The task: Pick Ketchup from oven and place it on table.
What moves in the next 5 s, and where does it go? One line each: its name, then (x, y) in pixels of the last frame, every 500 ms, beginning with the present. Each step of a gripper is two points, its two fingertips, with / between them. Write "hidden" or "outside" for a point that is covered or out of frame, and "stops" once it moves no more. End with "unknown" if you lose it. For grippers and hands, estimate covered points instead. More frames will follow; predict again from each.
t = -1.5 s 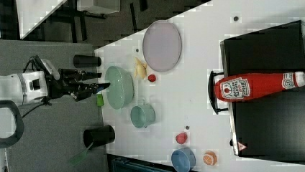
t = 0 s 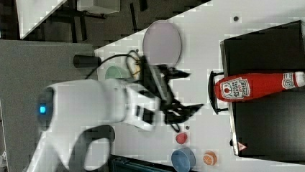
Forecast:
red ketchup bottle: (255, 86) (255, 86) (263, 83) (271, 87) (256, 86) (216, 66) (192, 71) (169, 76) (165, 82) (181, 90) (186, 90)
robot gripper: (190, 74)/(203, 105) (222, 72)/(230, 105) (233, 74)/(242, 100) (238, 77)/(245, 98) (225, 76)/(233, 98) (187, 64)/(198, 86) (172, 73)/(182, 88) (158, 82)/(166, 90) (159, 90)/(165, 95) (174, 97)/(181, 103) (166, 91)/(177, 101)

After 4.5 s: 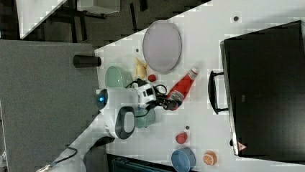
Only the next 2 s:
red ketchup bottle: (181, 90) (186, 90) (190, 90) stops
robot gripper: (174, 97)/(182, 103) (166, 91)/(177, 101) (150, 86)/(163, 99) (109, 82)/(123, 100) (81, 79)/(96, 100)

